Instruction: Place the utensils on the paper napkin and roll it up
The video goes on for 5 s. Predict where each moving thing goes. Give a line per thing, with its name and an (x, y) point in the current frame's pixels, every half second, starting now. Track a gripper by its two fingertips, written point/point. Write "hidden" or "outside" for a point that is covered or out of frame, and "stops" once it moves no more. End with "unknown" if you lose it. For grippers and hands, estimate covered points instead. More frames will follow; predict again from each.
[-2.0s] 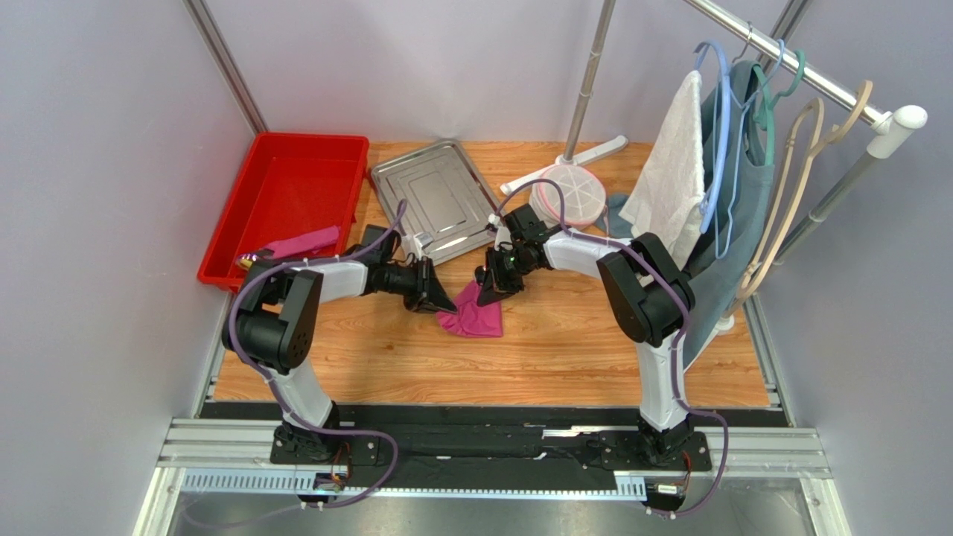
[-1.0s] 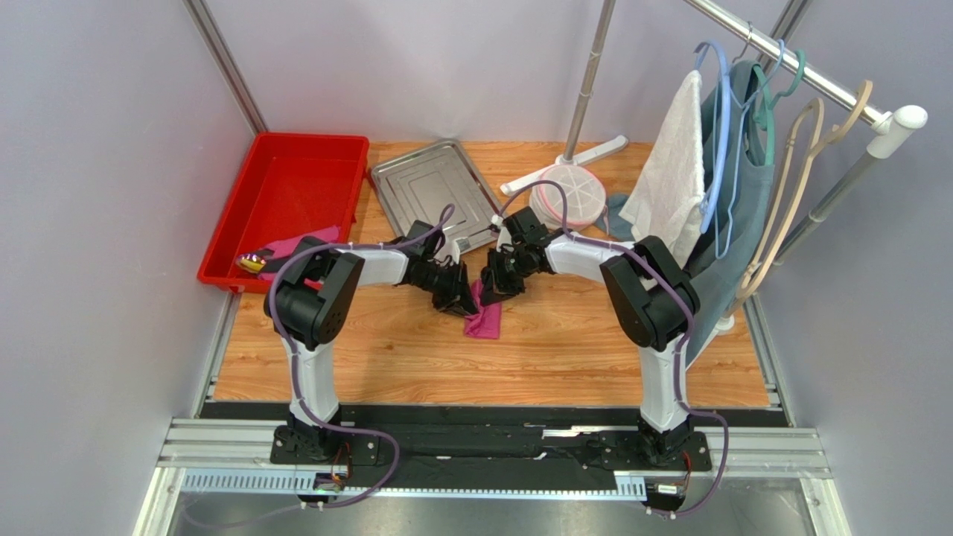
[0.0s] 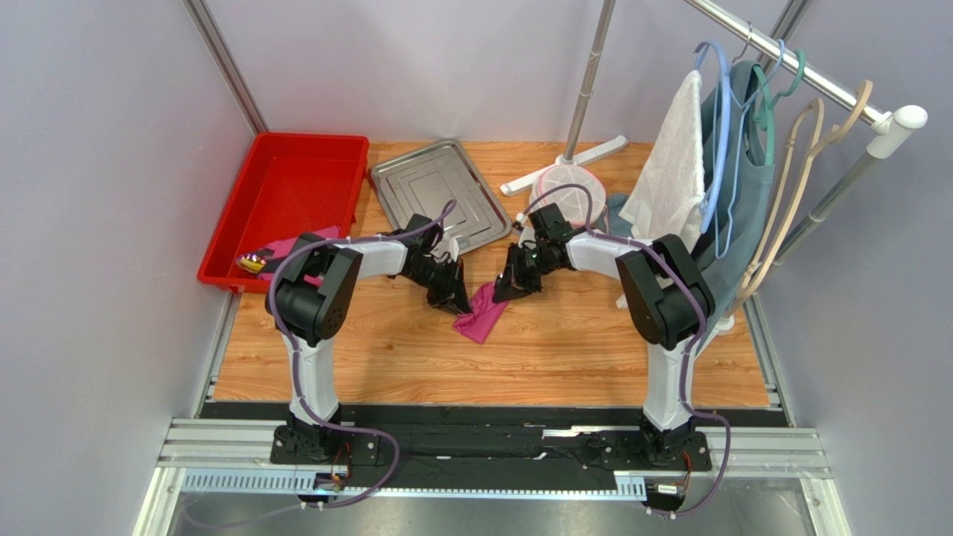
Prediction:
robot's left gripper: (472, 317)/(472, 317) (478, 311)/(478, 311) (494, 314)/(494, 314) (505, 316)/(505, 316) (506, 324)/(506, 324) (504, 328)/(504, 328) (503, 329)/(503, 329) (502, 331)/(502, 331) (495, 325)/(508, 324) (474, 308)/(481, 324) (488, 330)/(485, 357)

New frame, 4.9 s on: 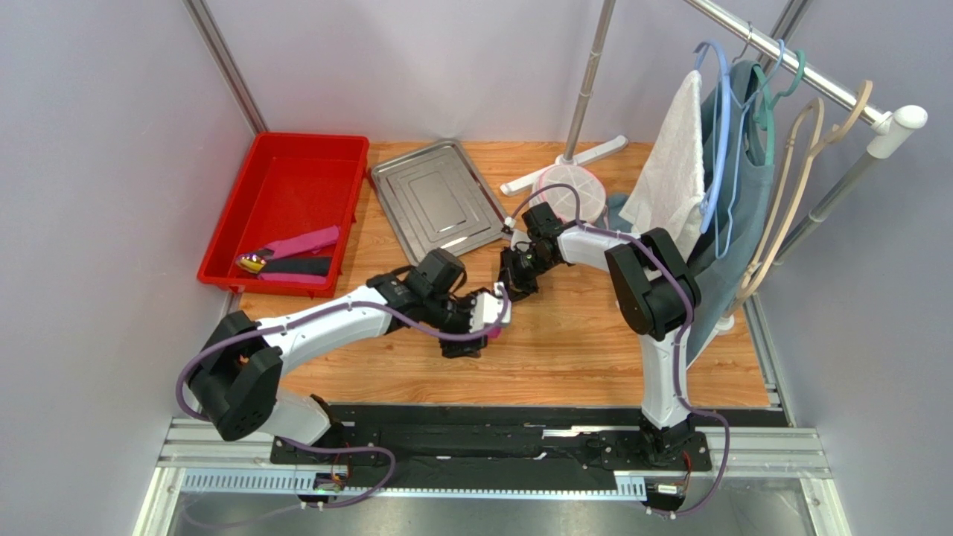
robot's left gripper: (481, 328)/(479, 356) (491, 319)/(488, 344) (484, 339)/(484, 339) (480, 342)/(480, 342) (479, 313)/(481, 322) (491, 326)/(494, 326) (487, 336)/(487, 336) (489, 335)/(489, 335) (489, 330)/(491, 328) (487, 311)/(491, 309) (484, 316)/(484, 316)

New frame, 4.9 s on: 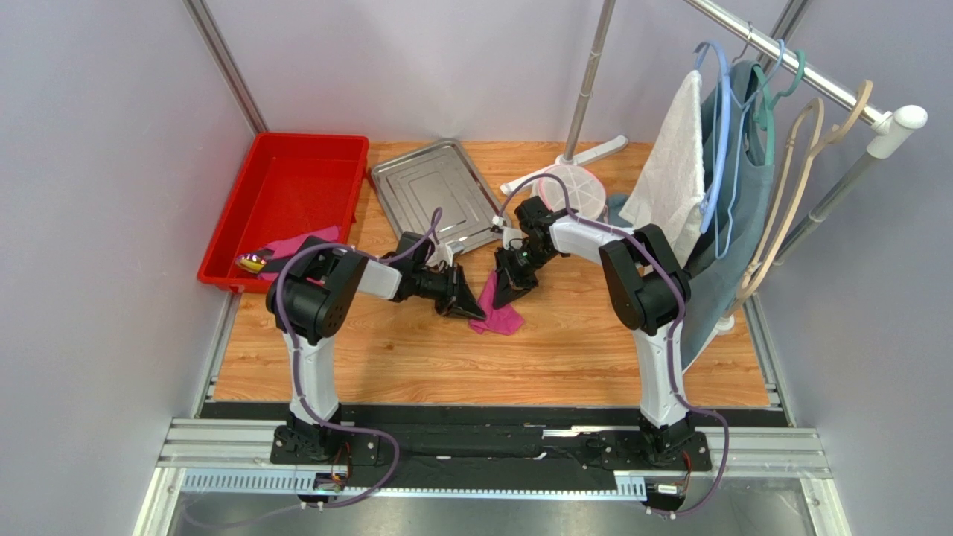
pink paper napkin: (494, 308) (496, 307) (496, 307) (496, 307) (496, 304) (497, 296) (495, 285) (489, 282) (480, 294) stops
metal utensils: hidden hidden (491, 295) (491, 295) (491, 292) (490, 282) (486, 267) (477, 262) (467, 273) stops
robot's left gripper: (484, 316)/(485, 316) (485, 317)/(485, 317) (485, 317)/(485, 317) (485, 317)/(485, 317) (481, 312)/(485, 309) (451, 268)/(466, 274) (419, 248)/(443, 274) (437, 259)/(454, 281) (459, 270)/(469, 285) (464, 275)/(470, 283) (468, 280)/(468, 280)
robot's right gripper: (497, 306)/(498, 306) (495, 286)/(500, 287) (495, 289)/(510, 294) (495, 291)/(498, 293) (495, 290)/(495, 290) (496, 281)/(496, 281) (492, 263)/(492, 263) (479, 258)/(479, 258) (466, 271)/(466, 271) (462, 271)/(462, 271) (462, 266)/(466, 264)

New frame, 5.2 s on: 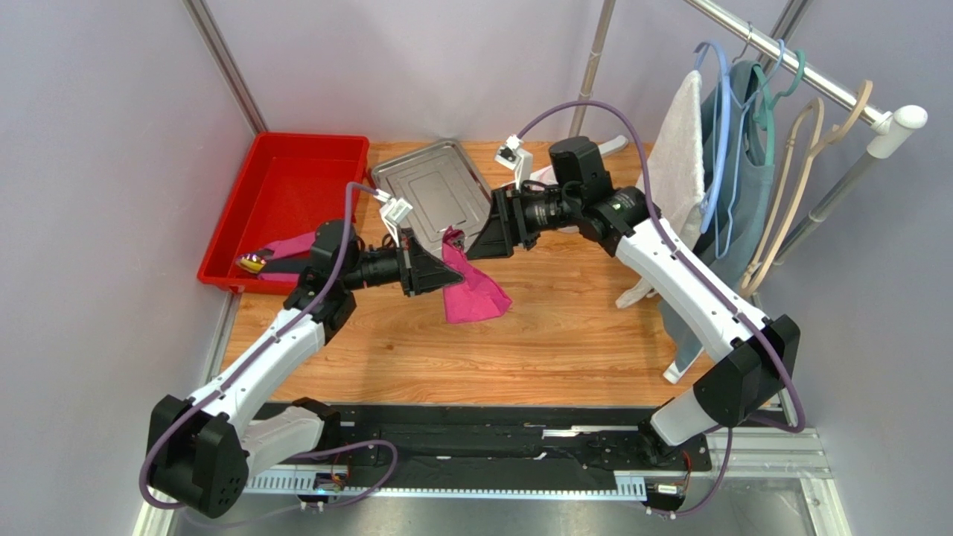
pink paper napkin: (472, 289) (468, 283) (468, 280) (456, 274) (450, 269) (452, 264) (455, 253) (452, 250) stops
metal utensils: (457, 270) (453, 262) (453, 261) (451, 258) (449, 253) (450, 248) (446, 236) stops
robot's left gripper: (462, 276)/(462, 276) (458, 268)/(458, 268) (459, 267)/(459, 267) (461, 265)/(461, 265) (460, 259)/(460, 259) (458, 253)/(458, 253) (451, 238)/(451, 238) (452, 237)/(452, 237) (457, 234)/(457, 234) (458, 238)/(458, 238) (439, 238)/(448, 243)
robot's right gripper: (467, 256)/(481, 248) (495, 290)/(506, 275) (501, 287)/(501, 287) (470, 283)/(470, 283) (437, 283)/(437, 283) (455, 273)/(460, 269) (505, 248)/(513, 244) (456, 270)/(468, 266) (444, 266)/(453, 261) stops

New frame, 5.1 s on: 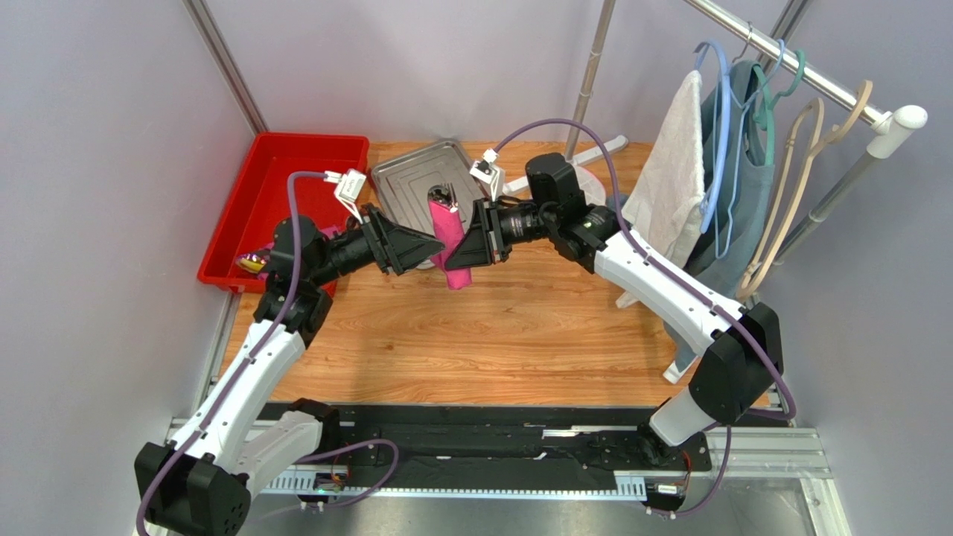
pink paper napkin: (451, 246) (451, 243) (450, 244) (445, 243) (442, 243) (385, 211) (303, 186) (291, 193) (300, 206) (304, 211) (304, 213)
metal utensils: (450, 229) (448, 226) (447, 228) (444, 226) (441, 226) (379, 201) (294, 177) (283, 187) hidden hidden hidden
robot's left gripper: (435, 238)/(444, 243) (444, 248)/(447, 249) (447, 241)/(449, 240) (448, 241)/(448, 241) (442, 239)/(442, 239) (382, 210)/(382, 210) (299, 184)/(299, 184) (291, 190)/(291, 190) (304, 202)/(304, 202) (308, 206)/(308, 204) (307, 213)/(308, 207)
robot's right gripper: (446, 265)/(447, 264) (445, 262)/(446, 261) (444, 264)/(446, 263) (441, 262)/(442, 261) (437, 263)/(445, 259) (447, 242)/(466, 237) (444, 248)/(465, 245) stops

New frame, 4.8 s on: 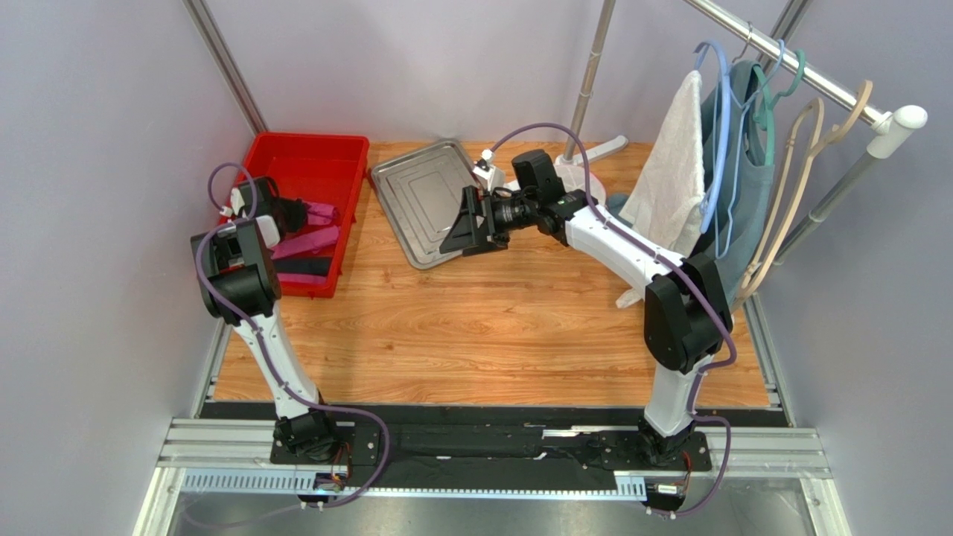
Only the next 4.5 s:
robot's left gripper: (307, 211)/(308, 206) (304, 215)/(306, 208) (296, 216)/(299, 204) (302, 196)/(302, 196) (317, 206)/(317, 206) (316, 214)/(316, 214) (313, 213)/(314, 212) (290, 185)/(298, 172) (351, 185)/(383, 178) (382, 248)/(409, 251)
robot's right gripper: (442, 248)/(463, 252) (442, 248)/(463, 252) (442, 247)/(463, 252) (442, 247)/(462, 252) (442, 247)/(462, 252) (442, 247)/(462, 252) (442, 247)/(462, 252) (446, 247)/(466, 251) (493, 254)/(518, 244) (523, 294)/(553, 276)

